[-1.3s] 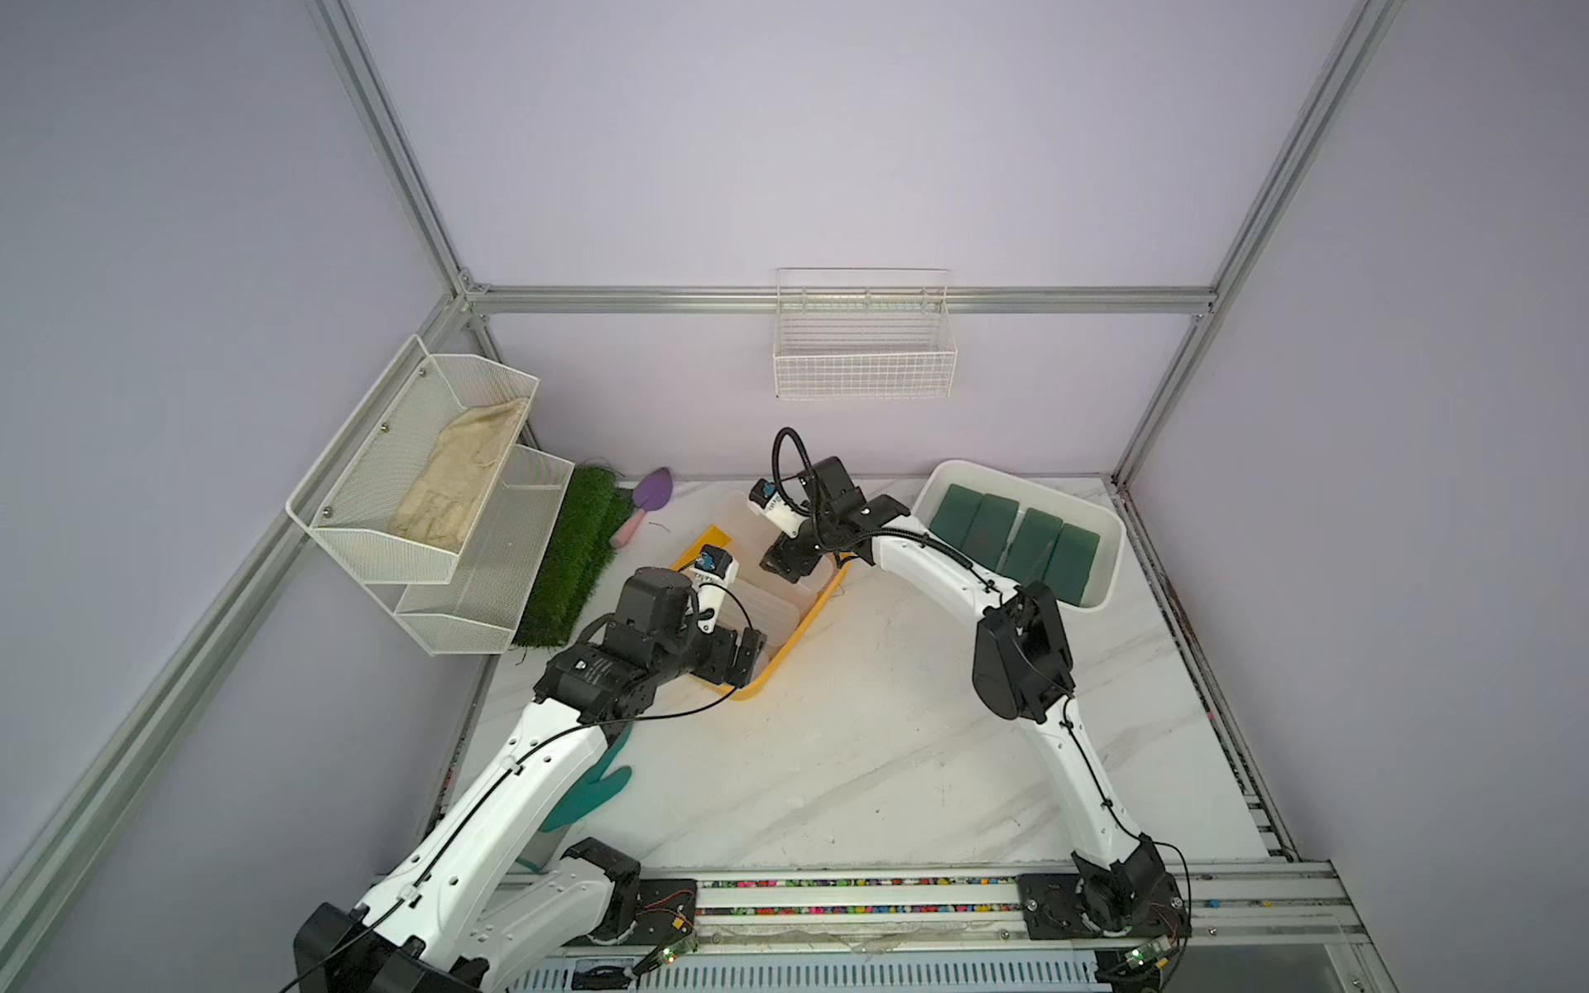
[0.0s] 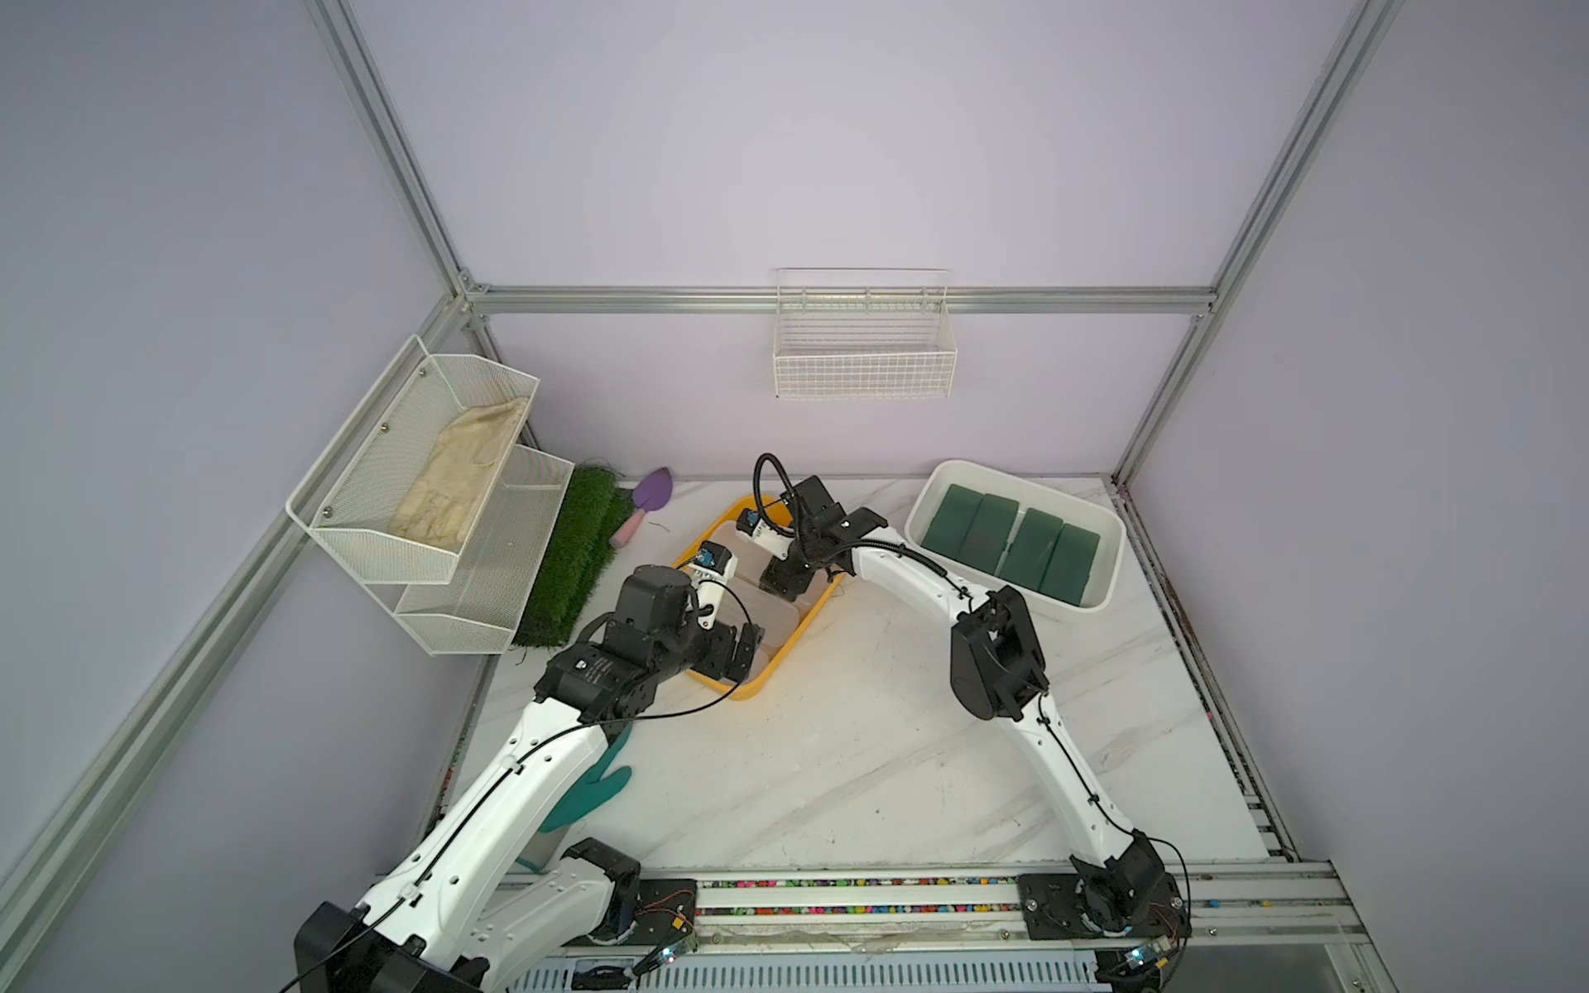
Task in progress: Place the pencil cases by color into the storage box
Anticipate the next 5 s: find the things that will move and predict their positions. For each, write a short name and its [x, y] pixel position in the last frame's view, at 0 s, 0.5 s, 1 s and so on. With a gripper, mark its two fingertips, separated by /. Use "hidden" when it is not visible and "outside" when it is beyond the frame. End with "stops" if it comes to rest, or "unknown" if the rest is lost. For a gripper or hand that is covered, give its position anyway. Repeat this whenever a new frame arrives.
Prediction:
robot's left gripper: [700, 608]/[762, 634] [699, 606]/[761, 631] [698, 603]/[760, 628] [694, 599]/[757, 623] [671, 550]/[739, 564] [641, 518]/[714, 532] [607, 564]/[675, 561] [583, 593]/[647, 580] [583, 612]/[643, 598] [599, 601]/[659, 595] [598, 614]/[659, 608]
robot's right gripper: [760, 588]/[778, 553] [759, 592]/[777, 556] [755, 597]/[777, 554] [744, 576]/[767, 532] [805, 512]/[842, 466] [929, 508]/[990, 478] [980, 539]/[1043, 527] [1000, 570]/[1058, 568] [993, 581]/[1049, 579] stops

